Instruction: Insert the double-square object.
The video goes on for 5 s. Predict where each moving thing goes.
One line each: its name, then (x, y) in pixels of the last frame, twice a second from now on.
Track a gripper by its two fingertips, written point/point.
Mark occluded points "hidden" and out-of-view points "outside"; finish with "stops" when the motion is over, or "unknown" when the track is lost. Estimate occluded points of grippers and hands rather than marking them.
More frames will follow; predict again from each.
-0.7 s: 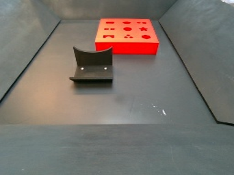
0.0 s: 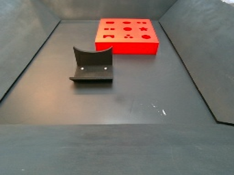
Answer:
red double-square peg: hidden hidden (111, 5) (107, 6) (104, 6) (104, 8) (106, 10) (109, 11) (110, 13) (109, 15) (109, 19)
robot gripper: outside outside outside outside outside (104, 2)/(103, 0) (106, 4)/(105, 2) (108, 7)/(108, 5) (109, 9)/(109, 7) (109, 12)/(109, 9) (109, 17)/(109, 14)

